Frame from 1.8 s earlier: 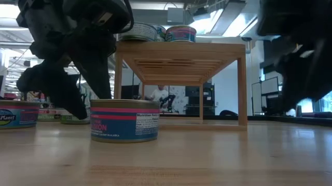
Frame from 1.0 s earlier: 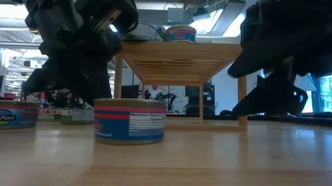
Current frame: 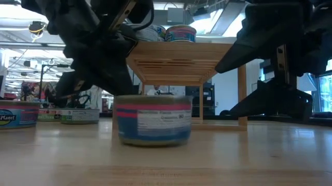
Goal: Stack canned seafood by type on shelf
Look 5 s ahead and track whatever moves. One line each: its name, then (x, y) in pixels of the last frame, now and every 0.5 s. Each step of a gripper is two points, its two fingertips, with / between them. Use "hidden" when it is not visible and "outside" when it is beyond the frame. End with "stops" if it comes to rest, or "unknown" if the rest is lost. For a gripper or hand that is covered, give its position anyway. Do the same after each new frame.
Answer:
blue and pink salmon can: (153, 120) (168, 101) (183, 81) (196, 66) (200, 65) (201, 35) (187, 1) (189, 2) (188, 10) (194, 10) (204, 13)
robot's left gripper: (133, 101)/(133, 101) (155, 83)/(155, 83) (164, 71)/(164, 71) (171, 62)/(171, 62) (170, 62)/(170, 61) (154, 57)/(160, 34) outside outside outside outside outside
robot's right gripper: (217, 72)/(230, 114) (208, 61)/(222, 104) (205, 49)/(221, 99) (202, 33)/(217, 89) (201, 40)/(210, 75) (206, 10)/(214, 51) outside outside/(194, 9) outside/(192, 20) outside/(196, 9) outside/(214, 18)

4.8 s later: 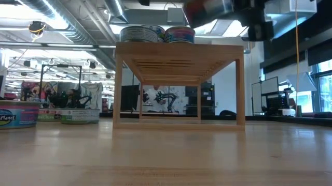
blue and pink salmon can: (204, 10) (204, 19) (204, 26) (204, 28) (205, 32) (207, 34) (209, 35) stops
robot's left gripper: outside outside outside (216, 15)/(222, 12) (209, 22)/(214, 20) (208, 23)/(214, 20) outside outside (116, 1)/outside (45, 55)/(38, 47) outside
robot's right gripper: outside/(212, 15) (203, 8)/(209, 29) (204, 12)/(211, 34) (203, 12)/(211, 35) (205, 5)/(214, 35) outside/(217, 28) outside/(217, 18) outside/(219, 10) outside outside outside/(258, 8)

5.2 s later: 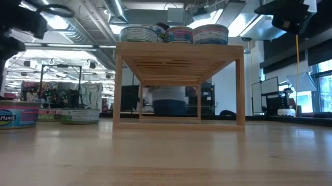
robot's left gripper: outside outside outside outside (6, 105)/outside (2, 106)/outside outside outside outside outside outside
robot's right gripper: outside/(257, 11) outside/(256, 11) outside/(256, 12) outside/(255, 13) outside/(254, 14) outside/(254, 14) outside/(254, 15) outside/(254, 15) outside/(254, 15) outside/(247, 17) outside/(225, 30)

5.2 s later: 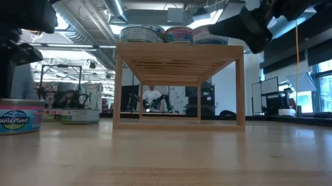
blue and pink salmon can: (10, 117) (10, 117) (10, 117) (16, 117) (22, 117) (26, 116) (31, 115) (37, 111) (43, 107) (63, 104) (72, 103)
robot's left gripper: outside outside outside (6, 114)/outside (9, 114)/(0, 116) (9, 113)/(5, 114) (13, 107)/(13, 107) (19, 101)/(19, 101) (31, 88)/(31, 88) (62, 79)/(62, 79) (71, 74)/(71, 74)
robot's right gripper: outside/(211, 30) (194, 16)/(189, 46) (146, 11)/(150, 17) (100, 39)/(111, 23) (67, 61)/(85, 42) (67, 63)/(85, 44) (67, 72)/(81, 51) (78, 95)/(87, 68) (83, 101)/(87, 70) (85, 104)/(86, 70) (100, 118)/(96, 83)

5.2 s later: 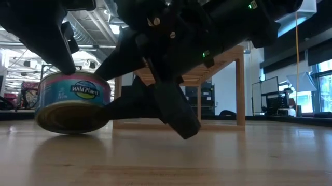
blue and pink salmon can: (73, 102) (79, 98) (86, 93) (118, 28) (181, 0) hidden hidden (208, 9) (210, 12) (211, 14) (211, 15)
robot's left gripper: (72, 73)/(72, 73) (76, 66)/(76, 66) (71, 70)/(65, 60) (20, 72)/(6, 53) (53, 49)/(38, 25) outside outside outside outside (209, 2)/(213, 0) (206, 5)/(210, 4)
robot's right gripper: (98, 115)/(95, 80) (97, 110)/(96, 85) (104, 105)/(102, 79) (133, 46)/(133, 20) outside outside outside (218, 9)/outside (216, 18)/(213, 2) (218, 25)/(212, 6) (218, 25)/(212, 6)

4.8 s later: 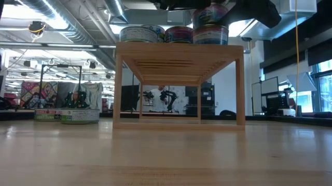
blue and pink salmon can: (210, 36) (213, 35) (219, 35) stops
blue and pink salmon can: (210, 15) (213, 14) (220, 14) stops
robot's left gripper: (206, 5)/(211, 4) (206, 5)/(210, 4) (206, 5)/(210, 4) outside outside (99, 19)/(96, 15) (75, 64)/(70, 64) (69, 95)/(63, 98) (71, 103)/(66, 106) (75, 105)/(70, 108) (75, 111)/(70, 115)
robot's right gripper: (218, 25)/(212, 6) (219, 23)/(213, 4) (220, 10)/outside outside outside outside outside outside outside/(215, 4) outside/(195, 1) outside/(195, 0)

